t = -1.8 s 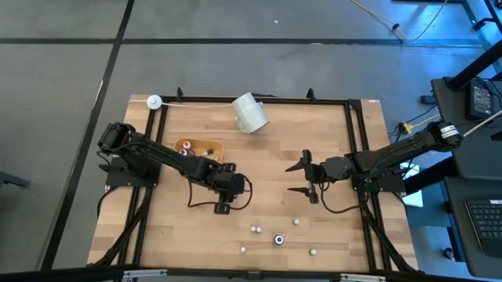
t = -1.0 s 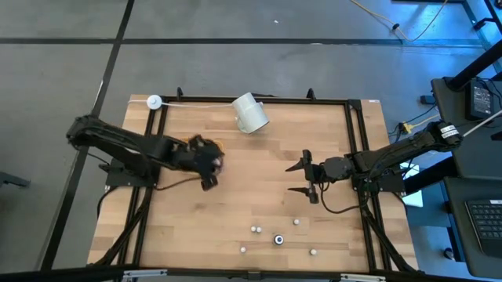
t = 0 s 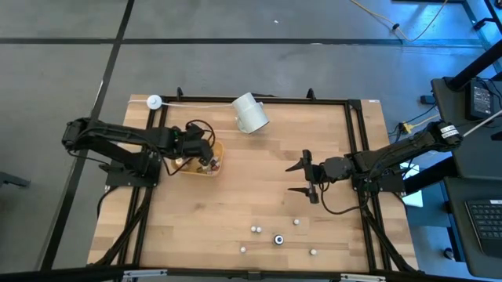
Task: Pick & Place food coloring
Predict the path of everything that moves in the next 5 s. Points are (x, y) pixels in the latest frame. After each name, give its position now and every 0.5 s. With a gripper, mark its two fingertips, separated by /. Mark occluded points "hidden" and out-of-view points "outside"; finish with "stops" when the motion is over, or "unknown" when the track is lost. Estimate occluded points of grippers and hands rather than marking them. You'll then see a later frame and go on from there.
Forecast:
robot's left gripper: (198, 142)/(203, 145) (198, 145)/(202, 148) (198, 148)/(203, 151) (196, 147)/(201, 151) (196, 148)/(201, 152) (197, 148)/(202, 152) (197, 149)/(202, 153) (197, 149)/(202, 153) (197, 148)/(204, 154) (207, 147)/(213, 153) (238, 185)/(238, 195)

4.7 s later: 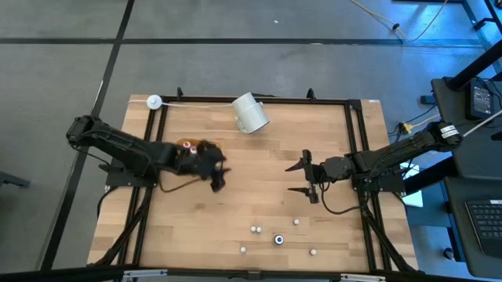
robot's left gripper: (226, 159)/(230, 168) (238, 195)/(237, 206) (250, 212)/(249, 222) (253, 222)/(251, 232) (253, 222)/(251, 232) (253, 221)/(251, 231) (253, 222)/(251, 232) (257, 229)/(255, 238) (256, 228)/(255, 232) (243, 204)/(243, 207) (212, 170)/(214, 172)

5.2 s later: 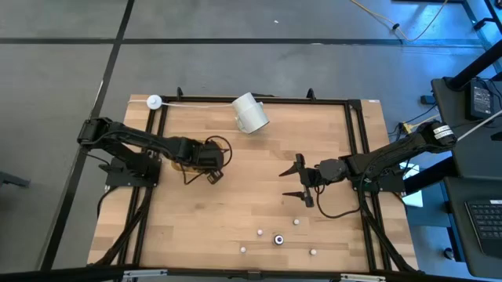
robot's left gripper: (211, 163)/(213, 165) (216, 156)/(219, 159) (227, 162)/(229, 166) (252, 225)/(249, 230) (257, 241)/(252, 252) (252, 247)/(246, 259) (250, 243)/(245, 255) (249, 246)/(242, 257) (246, 248)/(242, 254) (247, 250)/(245, 253) (233, 190)/(233, 193)

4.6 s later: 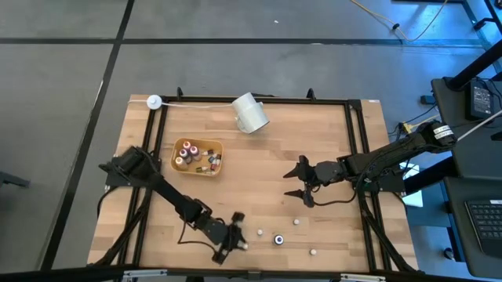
small white-capped bottle: (245, 246) hidden hidden hidden hidden (220, 162) stops
robot's left gripper: (247, 246)/(246, 250) (226, 177)/(227, 181) (211, 155)/(213, 157) (212, 157)/(214, 161) (215, 156)/(218, 161) (250, 176)/(250, 183) (263, 229)/(258, 238) (266, 227)/(263, 236) (264, 229)/(261, 238) stops

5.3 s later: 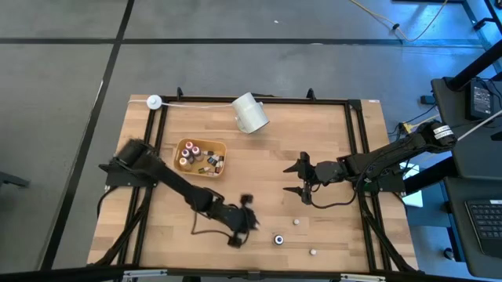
small white-capped bottle: (256, 226) hidden hidden hidden hidden hidden (213, 164) stops
dark blue food coloring bottle: (278, 240) (278, 240) (278, 240) (278, 240) (278, 240) (278, 240) (278, 240) (278, 240) (278, 240) (278, 240) (267, 232)
robot's left gripper: (260, 227)/(259, 230) (220, 162)/(222, 165) (215, 158)/(218, 161) (214, 160)/(217, 163) (214, 156)/(218, 162) (243, 198)/(242, 206) (244, 211)/(241, 219) (234, 209)/(231, 218) stops
robot's right gripper: (283, 188)/(283, 172) (283, 188)/(283, 172) (283, 188)/(283, 172) (283, 188)/(283, 172) (283, 188)/(283, 172) (282, 196)/(279, 178) (277, 240)/(268, 222) (278, 253)/(268, 236) (276, 246)/(269, 228) (277, 247)/(271, 231) (276, 246)/(272, 238)

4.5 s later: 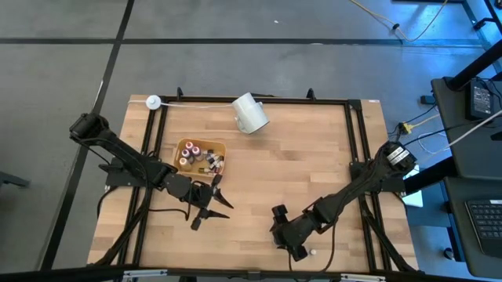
dark blue food coloring bottle: (278, 240) (267, 232) (256, 225) (241, 216) (220, 206) (215, 201) stops
robot's left gripper: (233, 209)/(230, 218) (233, 209)/(230, 218) (234, 208)/(230, 217) (221, 196)/(217, 205) (207, 187)/(203, 196) stops
robot's right gripper: (277, 247)/(271, 231) (276, 246)/(272, 238) (269, 242)/(266, 236) (239, 219)/(237, 212) (214, 205)/(213, 199) (212, 205)/(210, 199) (213, 207)/(211, 197) (219, 210)/(215, 199) (245, 222)/(240, 211) (275, 220)/(272, 207) (280, 218)/(277, 206)

